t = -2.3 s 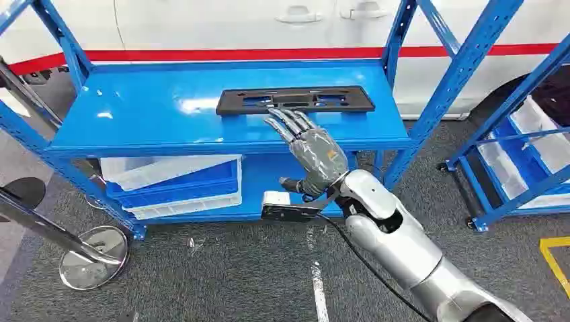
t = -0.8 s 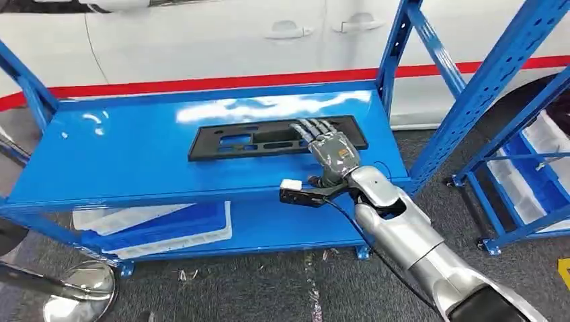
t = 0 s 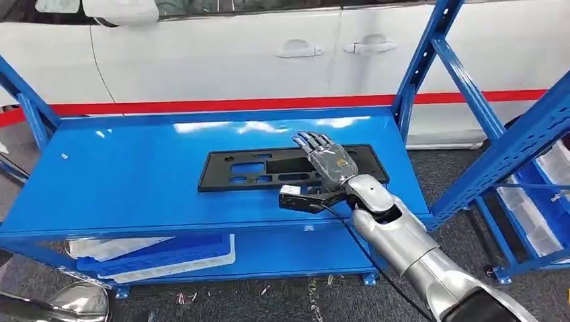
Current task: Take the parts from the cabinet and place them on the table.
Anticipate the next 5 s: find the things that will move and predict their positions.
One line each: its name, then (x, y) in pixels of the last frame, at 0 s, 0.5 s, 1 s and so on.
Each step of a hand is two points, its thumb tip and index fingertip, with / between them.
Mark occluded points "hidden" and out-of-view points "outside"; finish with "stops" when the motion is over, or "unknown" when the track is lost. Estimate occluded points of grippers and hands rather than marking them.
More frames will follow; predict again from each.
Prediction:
black plastic license plate holder: (292, 167) (294, 170) (296, 171) (296, 165) (283, 158) (259, 146) (251, 148) (243, 159) (225, 190) (221, 185) (216, 181)
right robot hand: (308, 189)/(293, 138) (311, 186)/(299, 151) (314, 183)/(305, 162) (316, 179)/(305, 162) (311, 175)/(297, 155) (309, 168)/(293, 143) (308, 168)/(293, 142) (306, 174)/(292, 147) (299, 188)/(286, 163) (300, 186)/(285, 160) (301, 184)/(284, 157)

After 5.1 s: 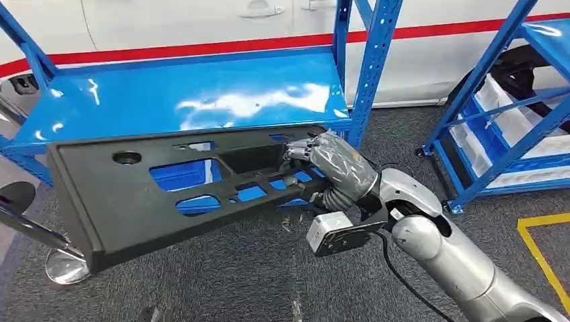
black plastic license plate holder: (216, 180) (217, 172) (218, 165) (219, 159) (226, 150) (231, 142) (235, 134) (261, 125) (318, 132) (336, 133) (393, 131)
right robot hand: (301, 184)/(284, 157) (304, 180)/(288, 154) (308, 176)/(292, 149) (308, 171)/(293, 145) (313, 167)/(297, 142) (317, 163)/(299, 138) (320, 158)/(301, 134) (331, 154)/(313, 130) (360, 167)/(347, 139) (372, 169)/(361, 142) (415, 171)/(408, 142)

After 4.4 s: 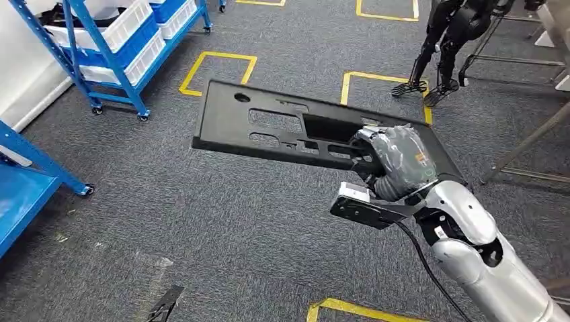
black plastic license plate holder: (325, 133) (382, 132) (438, 130) (486, 125) (482, 141) (478, 152) (475, 141) (471, 131) (460, 129) (444, 136) (431, 128)
right robot hand: (363, 169)/(352, 142) (407, 170)/(399, 142) (450, 172)/(445, 142) (487, 171)/(486, 141) (484, 183)/(483, 153) (480, 191)/(479, 161) (477, 183)/(476, 152) (474, 176)/(472, 143) (463, 173)/(460, 141) (448, 175)/(444, 144) (439, 165)/(435, 133)

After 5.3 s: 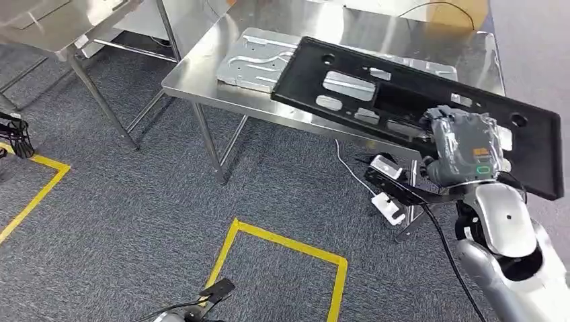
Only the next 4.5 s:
black plastic license plate holder: (419, 114) (403, 114) (398, 116) (393, 125) (379, 128) (353, 133) (335, 144) (332, 145) (343, 149) (343, 181)
right robot hand: (428, 152)/(424, 118) (414, 150)/(409, 117) (408, 152)/(403, 118) (403, 160)/(397, 127) (392, 162)/(384, 130) (370, 164)/(359, 134) (353, 173)/(342, 144) (351, 174)/(338, 145) (344, 178)/(336, 138) (331, 185)/(332, 125)
left robot hand: outside (232, 311)/(206, 302) (233, 308)/(207, 298) (231, 301)/(204, 292) (227, 300)/(200, 291) (222, 309)/(196, 300) (219, 315)/(194, 306) (218, 313)/(194, 302) stops
person's hand: outside outside outside outside outside outside (240, 19)/(244, 25) (237, 30)/(242, 38) (236, 37)/(242, 45) (240, 37)/(245, 45)

